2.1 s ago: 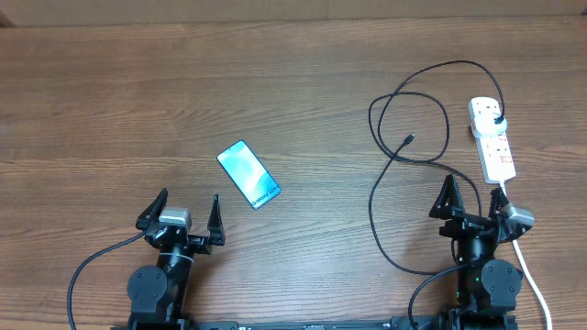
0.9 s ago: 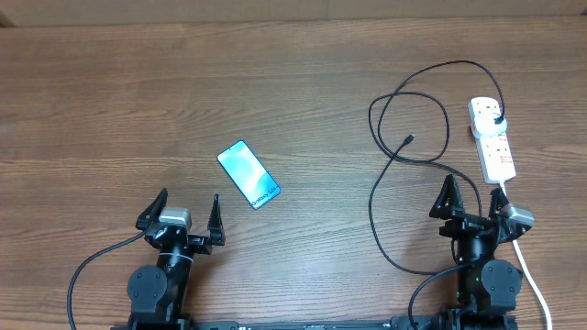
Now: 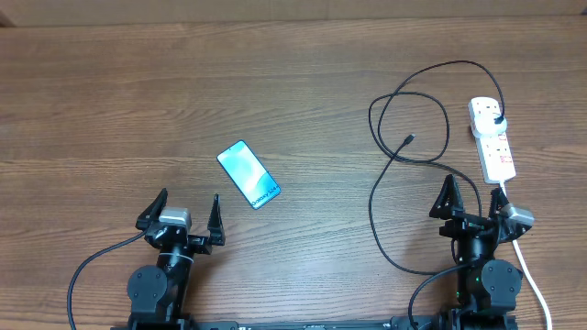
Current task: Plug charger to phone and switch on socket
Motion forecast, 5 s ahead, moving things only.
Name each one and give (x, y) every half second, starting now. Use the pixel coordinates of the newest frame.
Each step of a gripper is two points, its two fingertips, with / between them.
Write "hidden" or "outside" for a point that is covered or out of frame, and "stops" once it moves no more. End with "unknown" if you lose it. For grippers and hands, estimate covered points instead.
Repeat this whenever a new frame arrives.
robot's left gripper: (166, 191)/(216, 196) (166, 191)/(216, 196) (155, 186)/(206, 189) (136, 181)/(193, 180) (118, 152)/(179, 149) (172, 113)/(217, 102) (192, 127)/(231, 111) (191, 139)/(227, 115) (182, 183)/(215, 149) (189, 183)/(222, 151) (212, 192)/(242, 158)

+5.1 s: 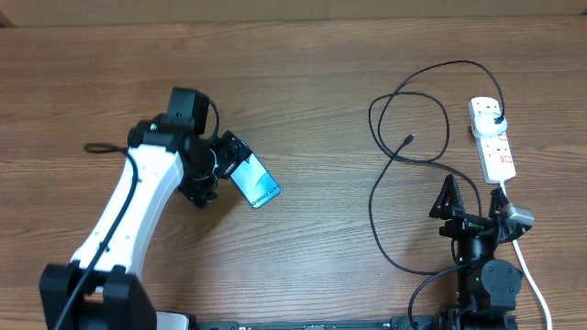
robot's left gripper: (215, 195)/(245, 160) (224, 175)/(256, 146) (231, 172)/(264, 145) (226, 173)/(259, 147) (231, 175)/(264, 151) (231, 181)/(264, 157) (231, 185)/(264, 162) (234, 185)/(261, 166) (236, 193)/(262, 174) (236, 178)/(262, 162) (247, 182)/(277, 166)

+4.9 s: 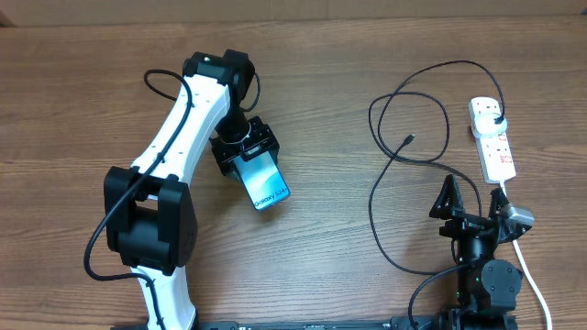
smartphone with blue screen: (258, 173) (253, 173) (266, 168) (273, 164) (274, 163) (274, 162) (274, 162) (275, 160) (276, 158) (276, 155) (278, 153)
robot's left gripper: (245, 179)/(274, 163) (242, 180)/(269, 160) (256, 176)/(279, 153) (264, 172)/(285, 146) (265, 171)/(285, 145) (265, 171)/(285, 145) (265, 171)/(285, 144) (265, 170)/(285, 143) (265, 167)/(285, 141) (266, 163)/(286, 138) (270, 162)/(290, 137)
robot's right gripper: (451, 178)/(496, 190) (451, 178)/(496, 190) (445, 178)/(487, 187) (431, 180)/(441, 187) (420, 178)/(436, 185) (362, 152)/(388, 156) (291, 168)/(325, 170) (276, 168)/(306, 172) (272, 164)/(292, 169) (272, 160)/(285, 163) (279, 158)/(285, 159)

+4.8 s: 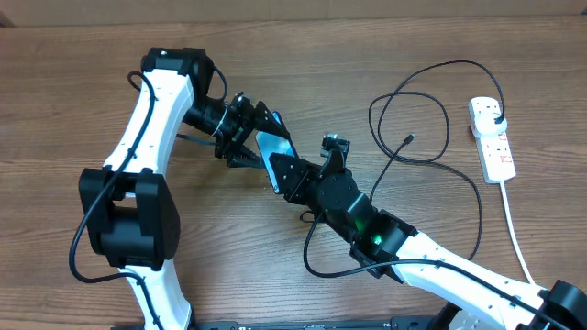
smartphone with blue screen: (277, 153) (280, 152) (317, 147) (350, 145) (342, 146) (326, 147) (302, 158) (284, 175) (280, 178) stops
robot's left gripper: (268, 162)/(288, 137) (270, 162)/(290, 137) (265, 169)/(292, 132) (225, 159)/(258, 131) (159, 190)/(209, 181) (187, 228)/(212, 197) (244, 181)/(234, 143) (268, 183)/(264, 155) (270, 178)/(268, 164) (275, 181)/(273, 167) (274, 179)/(273, 169)
robot's right gripper: (274, 157)/(284, 160) (284, 159)/(286, 160) (308, 160)/(308, 160) (359, 153)/(359, 153) (345, 141)/(345, 141) (332, 144)/(332, 144) (318, 159)/(318, 159) (287, 182)/(287, 182) stops

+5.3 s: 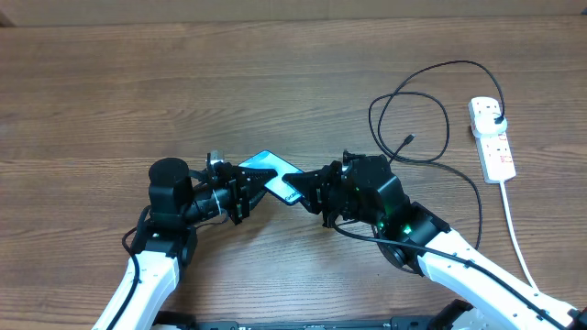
smartphone with blue screen: (276, 178) (274, 186) (272, 204) (273, 205) (274, 206) (274, 206) (274, 206) (275, 206) (278, 201) (282, 162) (283, 134)
black charger cable: (427, 158) (427, 158) (427, 158) (427, 158) (427, 158) (427, 158) (426, 159) (425, 160) (425, 155) (425, 156) (416, 169)
robot's left gripper: (274, 176)/(274, 173) (273, 178)/(273, 178) (268, 202)/(268, 201) (268, 202)/(268, 201) (271, 204)/(271, 203) (271, 204)/(271, 203) (271, 204)/(271, 203) (271, 204)/(271, 204) (274, 197)/(275, 197) (279, 161)/(279, 161) (283, 124)/(283, 124)
robot's right gripper: (286, 181)/(286, 182) (281, 175)/(294, 205) (339, 158)/(374, 178) (385, 129)/(423, 149) (388, 124)/(414, 139) (386, 139)/(409, 153) (386, 148)/(402, 158) (389, 154)/(391, 155) (391, 121)/(391, 121) (396, 123)/(396, 123) (352, 188)/(352, 188)

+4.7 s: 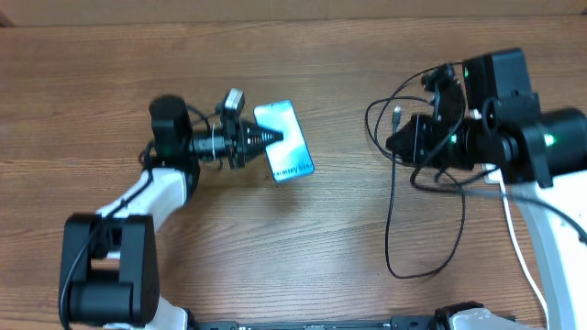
smartphone with blue screen: (283, 141) (283, 129) (283, 126) (283, 124) (286, 126) (286, 127) (286, 127) (286, 127) (285, 125) (285, 127) (281, 124)
black charger cable: (425, 160) (411, 175) (402, 178) stops
robot's left gripper: (282, 135)/(282, 134) (283, 126)/(283, 126) (283, 121)/(283, 121) (283, 120)/(283, 120) (286, 122)/(286, 122) (286, 123)/(286, 123) (286, 123)/(286, 123) (286, 124)/(286, 124) (284, 120)/(284, 120) (286, 124)/(286, 124) (279, 120)/(279, 119)
robot's right gripper: (388, 149)/(388, 149) (336, 197)/(336, 197) (308, 207)/(308, 207) (303, 201)/(303, 201) (302, 200)/(302, 200) (302, 199)/(302, 199) (303, 200)/(303, 200) (305, 201)/(305, 201) (300, 196)/(300, 196) (297, 185)/(297, 185) (304, 200)/(304, 200)

